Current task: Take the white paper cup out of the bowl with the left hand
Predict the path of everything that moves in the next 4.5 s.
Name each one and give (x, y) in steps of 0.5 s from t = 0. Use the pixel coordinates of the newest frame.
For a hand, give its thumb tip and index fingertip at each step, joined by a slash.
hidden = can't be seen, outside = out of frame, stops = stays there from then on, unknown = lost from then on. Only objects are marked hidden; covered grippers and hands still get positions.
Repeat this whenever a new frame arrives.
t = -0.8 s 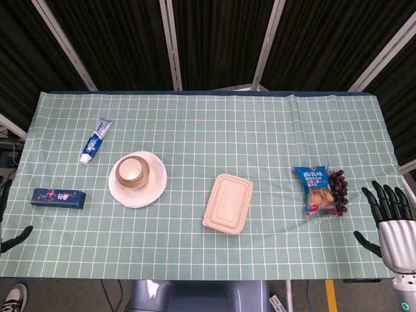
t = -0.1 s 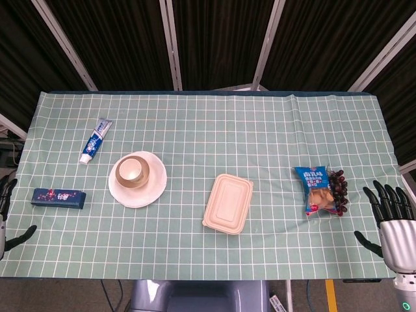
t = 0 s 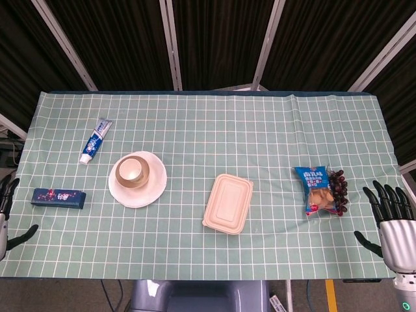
white paper cup: (131, 170) (131, 170) (131, 170) (131, 170) (131, 170) (132, 172) (136, 189) (144, 227) (142, 233) (141, 228)
left robot hand: (38, 226)/(19, 179) (73, 206)/(65, 174) (105, 188)/(107, 170) (120, 183)/(122, 170) (127, 181)/(129, 175) (127, 184)/(129, 179) (128, 201)/(130, 196) (133, 237)/(135, 234) (133, 242)/(135, 239) (130, 241)/(148, 208)
right robot hand: (356, 232)/(364, 188) (357, 232)/(367, 187) (358, 231)/(370, 186) (361, 230)/(374, 185) (362, 230)/(376, 184) (361, 230)/(375, 185) stops

